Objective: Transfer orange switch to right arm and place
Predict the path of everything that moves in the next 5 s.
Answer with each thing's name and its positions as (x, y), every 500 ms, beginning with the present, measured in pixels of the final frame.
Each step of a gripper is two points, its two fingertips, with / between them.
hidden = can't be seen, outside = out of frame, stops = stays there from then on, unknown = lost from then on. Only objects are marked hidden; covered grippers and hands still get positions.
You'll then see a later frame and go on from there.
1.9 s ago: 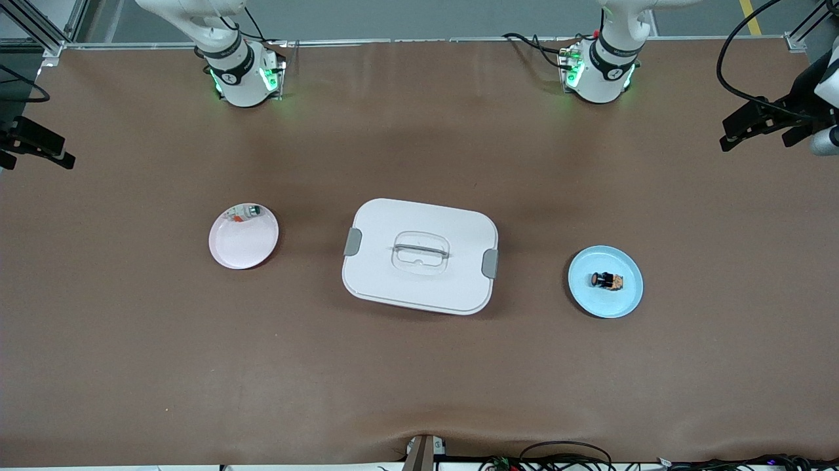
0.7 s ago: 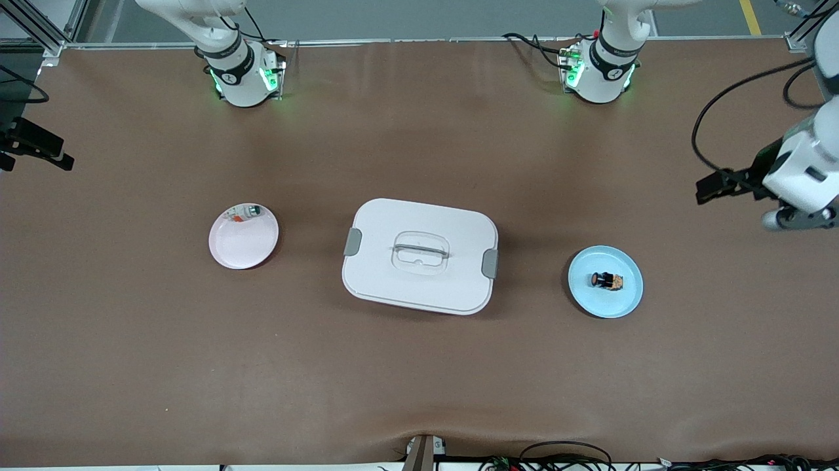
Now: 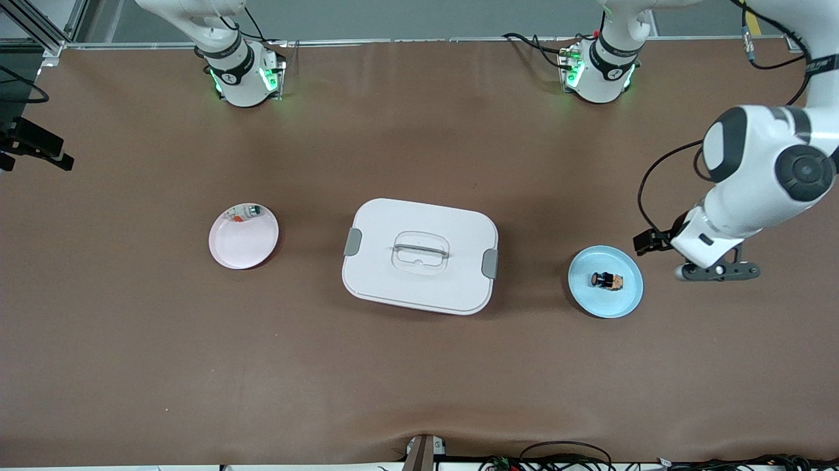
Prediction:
orange and black switch: (607, 281) (607, 281) (607, 281) (607, 281) (607, 281) (607, 280) (617, 273) (608, 263) (548, 247) (488, 230) (437, 212)
robot's left gripper: (640, 253)/(683, 252) (618, 270)/(656, 269) (600, 280)/(636, 280) (593, 282)/(627, 283) (591, 280)/(624, 283) (594, 280)/(620, 283) (609, 276)/(637, 279) (589, 265)/(619, 264) (537, 257)/(565, 248) (468, 241)/(492, 223) (423, 226)/(440, 201)
robot's right gripper: (14, 165)/(69, 165) (14, 165)/(69, 165) (14, 165)/(69, 165) (14, 165)/(69, 165) (13, 165)/(68, 165) (13, 165)/(68, 165) (13, 165)/(68, 165) (3, 164)/(58, 165) outside/(53, 172) (24, 189)/(75, 191) (116, 196)/(146, 192)

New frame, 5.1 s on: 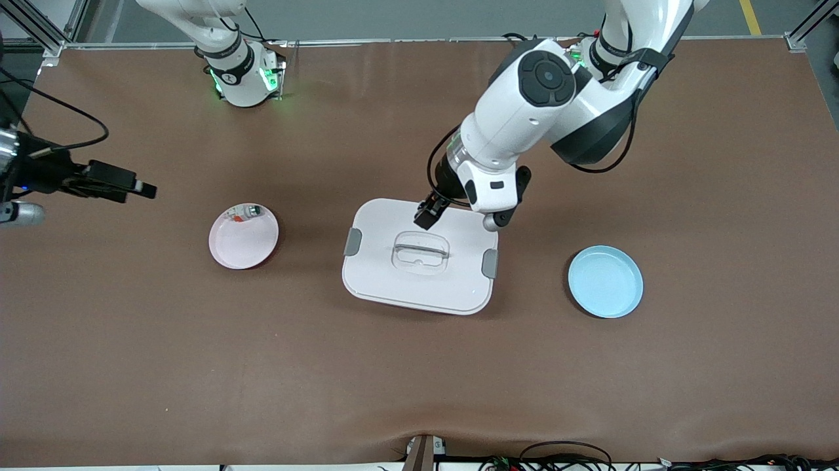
orange and black switch: (430, 209) (405, 184) (389, 171) (387, 169) (385, 169) (385, 170) (385, 171) (385, 171) (385, 185) (367, 199) (320, 205)
robot's left gripper: (419, 223)/(435, 198) (397, 206)/(408, 176) (381, 193)/(392, 164) (379, 192)/(389, 162) (378, 191)/(387, 160) (379, 191)/(387, 161) (380, 193)/(388, 162) (381, 194)/(389, 162) (389, 206)/(400, 164) (420, 218)/(439, 180) (515, 236)/(546, 205)
robot's right gripper: (127, 198)/(155, 193) (221, 192)/(239, 184) (289, 180)/(308, 165) (344, 180)/(362, 164) (367, 189)/(388, 176) (381, 182)/(403, 168) (395, 182)/(406, 175) (397, 182)/(406, 176) (397, 186)/(407, 179) (368, 204)/(381, 195) (315, 214)/(324, 202)

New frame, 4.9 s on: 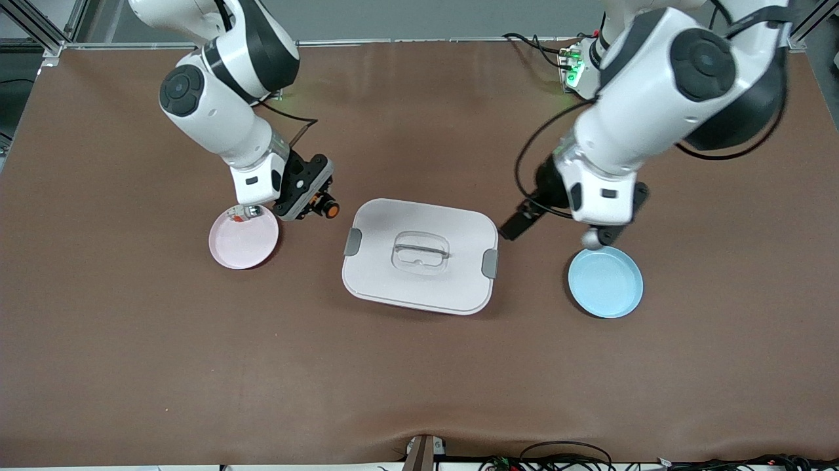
orange and black switch: (324, 205) (295, 205) (266, 205) (252, 209) (245, 216) (242, 228) (242, 232) (246, 235) stops
robot's left gripper: (501, 233)/(530, 202) (603, 249)/(641, 224) (683, 241)/(734, 227) (712, 212)/(769, 204) (710, 182)/(769, 178) (715, 160)/(773, 156) (713, 159)/(771, 155) (707, 157)/(765, 154) (702, 154)/(760, 152) (700, 151)/(758, 149) (704, 146)/(762, 144)
robot's right gripper: (321, 213)/(331, 201) (285, 211)/(293, 198) (257, 212)/(263, 199) (248, 218)/(252, 206) (243, 224)/(247, 213) (236, 238)/(239, 227) (240, 242)/(243, 231) (245, 244)/(248, 233) (247, 246)/(249, 235) (245, 252)/(250, 232) (242, 250)/(251, 219)

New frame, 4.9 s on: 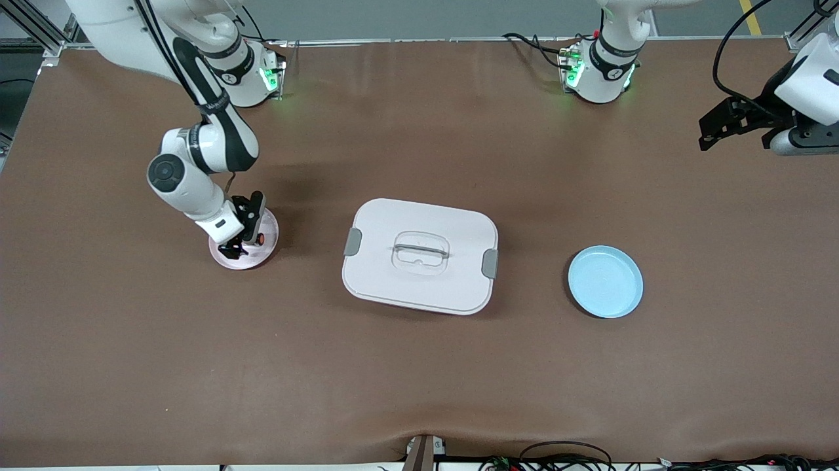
robot's right gripper: (243, 253)/(251, 222) (225, 226)/(242, 194) (165, 206)/(199, 179) (108, 189)/(153, 167) (23, 180)/(76, 165) (9, 170)/(65, 165) (30, 173)/(81, 165) (26, 173)/(83, 164) (15, 176)/(72, 168) (10, 169)/(68, 163) (18, 166)/(73, 162)

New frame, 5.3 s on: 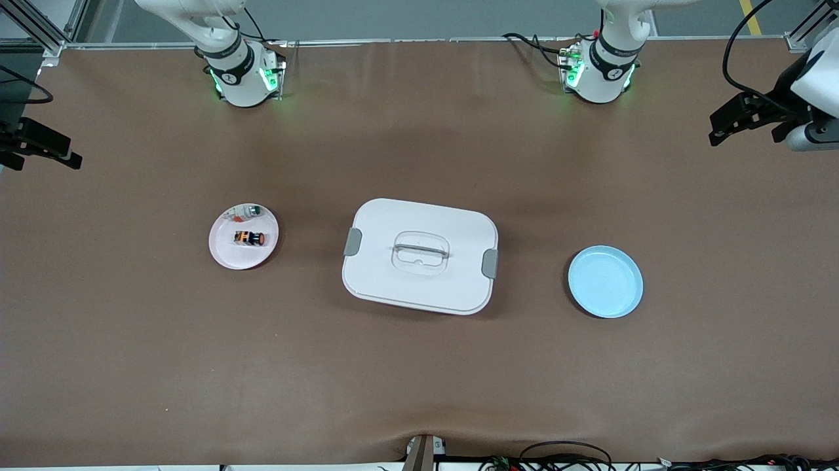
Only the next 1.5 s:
robot's right gripper: (24, 165)/(78, 164) (20, 164)/(73, 164) (10, 162)/(64, 164) (8, 157)/(61, 162)

